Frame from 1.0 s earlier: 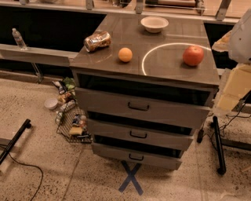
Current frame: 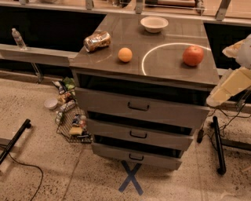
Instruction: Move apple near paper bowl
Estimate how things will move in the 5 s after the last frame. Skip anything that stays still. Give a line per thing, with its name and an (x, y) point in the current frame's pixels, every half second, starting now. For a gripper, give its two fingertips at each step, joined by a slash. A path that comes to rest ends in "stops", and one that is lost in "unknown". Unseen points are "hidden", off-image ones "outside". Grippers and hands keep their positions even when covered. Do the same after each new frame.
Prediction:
red apple: (193, 56) (193, 56) (193, 56) (193, 56) (193, 56) (193, 56) (193, 56) (193, 56) (194, 55) (191, 53) (182, 48)
robot gripper: (210, 102)/(224, 52) (206, 87)/(227, 49) (197, 74)/(223, 47) (195, 69)/(225, 45) (192, 69)/(223, 45) (189, 69)/(221, 45) (186, 67)/(220, 45) (184, 65)/(214, 48) (186, 63)/(205, 52) (183, 62)/(200, 51) (175, 56)/(191, 45)

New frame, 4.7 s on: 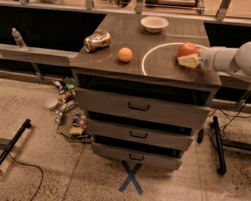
red apple: (187, 52) (179, 45) (173, 40) (168, 36) (164, 34) stops
robot gripper: (179, 60)/(196, 49) (172, 54)/(188, 43) (166, 48)/(181, 37) (161, 43)/(175, 34) (157, 41)/(171, 32) (156, 40)/(170, 31) (156, 38)/(171, 30) (151, 39)/(177, 28) (155, 34)/(183, 23) (166, 27)/(191, 17) (180, 19)/(202, 10)

